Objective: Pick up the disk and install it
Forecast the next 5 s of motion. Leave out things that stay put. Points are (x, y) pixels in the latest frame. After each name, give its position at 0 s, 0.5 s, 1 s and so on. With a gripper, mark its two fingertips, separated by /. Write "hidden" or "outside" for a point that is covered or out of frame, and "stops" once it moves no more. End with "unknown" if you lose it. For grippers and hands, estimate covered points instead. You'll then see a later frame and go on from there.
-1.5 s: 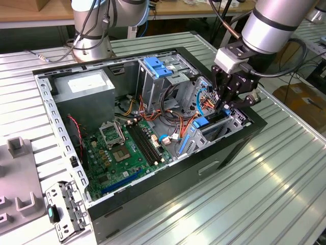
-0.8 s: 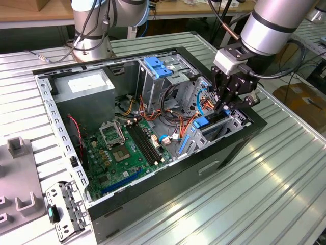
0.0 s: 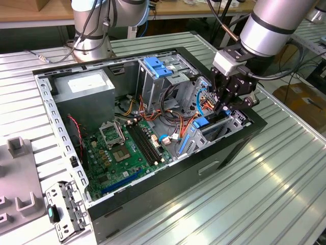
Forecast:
gripper: (218, 109)/(220, 111) (218, 109)/(220, 111) (217, 106)/(223, 112) (219, 105)/(223, 109) (221, 107)/(221, 107) (221, 107)/(221, 107) (221, 107)/(221, 107) (221, 107)/(221, 107) (217, 109)/(217, 109) (214, 110)/(214, 110) (217, 103)/(218, 103)

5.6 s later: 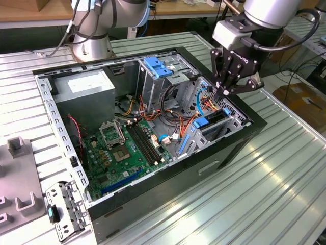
gripper: (219, 98)/(220, 98) (216, 91)/(216, 91) (211, 86)/(211, 86) (207, 83)/(207, 83) (209, 85)/(209, 85) (209, 84)/(209, 84) (210, 85)/(210, 85) (211, 86)/(211, 86) (212, 86)/(214, 87) stops

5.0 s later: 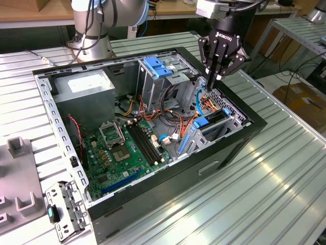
gripper: (210, 84)/(215, 87) (211, 83)/(215, 85) (210, 82)/(214, 84) (211, 84)/(215, 86) (209, 85)/(213, 88) (208, 87)/(212, 90) (210, 91)/(212, 92) (211, 92)/(213, 93) stops

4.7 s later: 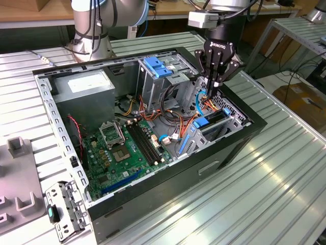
gripper: (211, 93)/(213, 94) (210, 94)/(211, 95) (208, 95)/(210, 96) (208, 95)/(210, 96) (208, 95)/(210, 96) (208, 95)/(209, 96) (208, 95)/(209, 96) (208, 95)/(209, 96) (209, 98)/(211, 99) (213, 102)/(215, 103) (214, 103)/(216, 104)

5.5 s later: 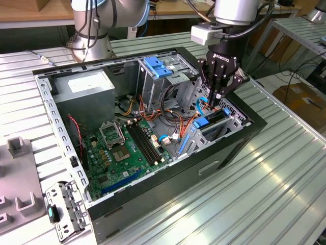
gripper: (213, 103)/(215, 104) (213, 103)/(215, 105) (213, 103)/(215, 105) (213, 103)/(215, 105) (213, 104)/(215, 105) (215, 106)/(217, 107) (215, 108)/(217, 110) (215, 109)/(217, 110) (215, 109)/(217, 110) (215, 109)/(217, 111) (213, 108)/(215, 109)

